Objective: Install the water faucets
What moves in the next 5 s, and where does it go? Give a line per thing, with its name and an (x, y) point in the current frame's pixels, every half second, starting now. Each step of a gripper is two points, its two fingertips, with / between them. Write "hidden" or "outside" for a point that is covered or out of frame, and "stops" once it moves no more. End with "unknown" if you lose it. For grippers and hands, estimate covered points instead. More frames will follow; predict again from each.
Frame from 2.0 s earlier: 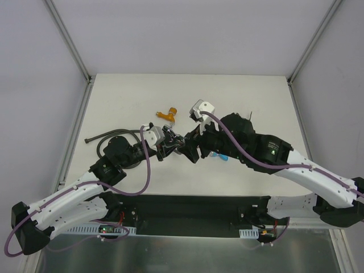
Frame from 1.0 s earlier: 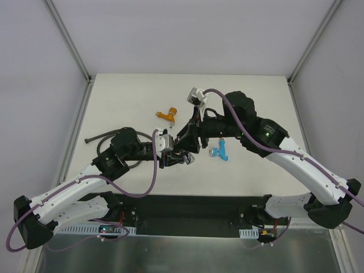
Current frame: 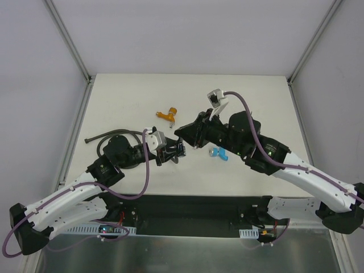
chrome faucet: (180, 148) (180, 146) (187, 149) (193, 158) (193, 160) (190, 161) (184, 154) (179, 146) (174, 135) (180, 135) (186, 135)
robot's left gripper: (182, 142)/(184, 146) (181, 140)/(183, 145) (189, 147)/(189, 153) (195, 159)/(194, 165) (195, 162)/(194, 167) (195, 163)/(194, 168) (191, 156)/(191, 162) (185, 147)/(186, 152) (179, 138)/(182, 143) (176, 134)/(179, 138) (184, 141)/(186, 145)
robot's right gripper: (177, 130)/(180, 128) (176, 129)/(187, 126) (203, 132)/(222, 114) (210, 166)/(211, 134) (199, 171)/(190, 143) (192, 170)/(186, 158) (187, 162)/(185, 155) (177, 149)/(179, 143) (172, 137)/(177, 134) (171, 133)/(182, 128) (196, 133)/(214, 118)

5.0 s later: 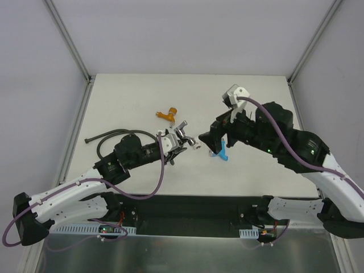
chrome faucet: (186, 135) (194, 153) (195, 157) (194, 158) (193, 158) hidden hidden hidden (195, 143) (194, 144) (192, 145)
robot's left gripper: (185, 142)/(187, 146) (195, 162)/(194, 167) (195, 167)/(194, 172) (196, 168)/(194, 173) (194, 170)/(193, 175) (191, 160)/(191, 165) (181, 142)/(183, 146) (183, 138)/(185, 143) (188, 145)/(189, 150) (187, 145)/(189, 150) (182, 137)/(186, 148)
robot's right gripper: (199, 135)/(216, 118) (213, 166)/(217, 138) (208, 167)/(203, 139) (200, 174)/(188, 156) (190, 169)/(186, 163) (185, 162)/(183, 155) (178, 145)/(180, 138) (180, 154)/(190, 130) (198, 150)/(206, 123) (187, 150)/(188, 142) (183, 147)/(185, 142)

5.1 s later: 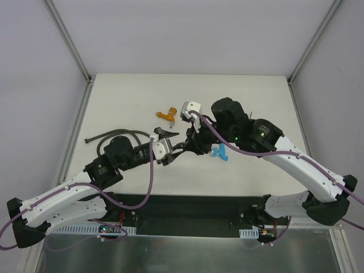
chrome faucet: (192, 145) (194, 148) (195, 151) (195, 153) (195, 153) (194, 152) (192, 148) (194, 144) (194, 149) (195, 154) (194, 153)
robot's left gripper: (180, 134)/(186, 149) (182, 137)/(185, 157) (189, 151)/(187, 164) (188, 156)/(188, 159) (186, 151)/(186, 155) (181, 147)/(182, 151) (179, 139)/(184, 150) (180, 133)/(185, 155) (186, 143)/(187, 162) (189, 154)/(188, 160) (187, 152)/(187, 156)
robot's right gripper: (184, 147)/(185, 142) (188, 150)/(189, 145) (188, 154)/(188, 149) (187, 157)/(187, 152) (184, 154)/(185, 149) (179, 150)/(183, 147) (178, 144)/(181, 142) (185, 143)/(187, 139) (185, 155)/(186, 150) (187, 159)/(186, 154) (185, 155)/(186, 150)

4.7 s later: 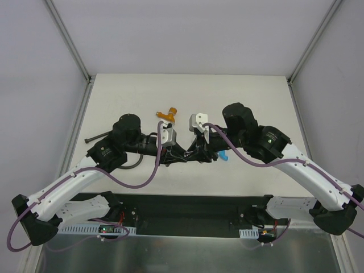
chrome faucet: (195, 154) (193, 152) (192, 150) (194, 143) (198, 141) (198, 155) (198, 160) (194, 155) (192, 150) (193, 146) (195, 141)
robot's left gripper: (189, 155)/(188, 159) (185, 149)/(186, 153) (176, 144)/(178, 148) (178, 136)/(182, 145) (181, 134)/(187, 151) (191, 148)/(191, 164) (195, 163)/(195, 167) (192, 159)/(192, 164) (180, 148)/(181, 153) (171, 140)/(173, 144) (174, 132)/(182, 143)
robot's right gripper: (187, 158)/(187, 153) (182, 151)/(184, 147) (177, 146)/(180, 144) (181, 138)/(184, 137) (190, 138)/(192, 134) (191, 161)/(191, 156) (192, 164)/(192, 158) (188, 160)/(188, 155) (178, 151)/(181, 148) (171, 143)/(175, 142) (180, 134)/(183, 134)

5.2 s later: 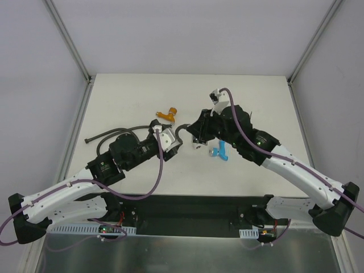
chrome faucet: (197, 138) (196, 147) (195, 151) (194, 155) (191, 151) (190, 148) (191, 144) (196, 141) (196, 146) (194, 156) (194, 156)
robot's left gripper: (173, 125)/(183, 142) (181, 135)/(187, 156) (190, 146)/(192, 164) (193, 159)/(193, 164) (183, 151)/(184, 156) (168, 143)/(170, 147) (168, 138)/(172, 144) (171, 125)/(182, 142) (181, 134)/(187, 154) (188, 145)/(189, 159) (188, 152)/(189, 159)
robot's right gripper: (188, 128)/(192, 127) (188, 146)/(189, 142) (186, 161)/(186, 156) (186, 160)/(186, 155) (178, 152)/(179, 148) (169, 145)/(172, 144) (170, 141)/(173, 141) (188, 131)/(192, 129) (185, 148)/(187, 144) (185, 156)/(185, 152) (185, 157)/(186, 153)

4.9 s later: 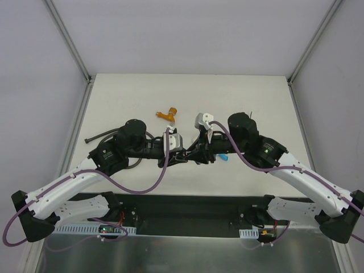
chrome faucet: (194, 156) (193, 154) (196, 151) (201, 148) (184, 153) (166, 158) (154, 171) (151, 180) stops
dark grey flexible hose: (129, 146) (129, 146) (129, 146) (130, 144) (130, 143) (129, 141) (131, 140) (136, 141) stops
orange faucet: (168, 116) (168, 116) (168, 116) (168, 116) (168, 115) (168, 113) (169, 110) stops
robot's left gripper: (188, 152)/(189, 159) (187, 149)/(188, 155) (183, 141)/(185, 148) (185, 140)/(187, 145) (153, 113)/(170, 128) (123, 104)/(149, 113) (120, 103)/(147, 112) (105, 102)/(133, 105) (79, 107)/(107, 102) (57, 126)/(87, 120) (68, 128)/(97, 123)
robot's right gripper: (185, 157)/(186, 153) (184, 153)/(185, 149) (183, 144)/(186, 143) (188, 138)/(191, 138) (187, 125)/(191, 125) (149, 149)/(152, 148) (148, 150)/(161, 149) (176, 120)/(192, 120) (257, 106)/(281, 112) (306, 142)/(332, 154) (296, 150)/(321, 162)

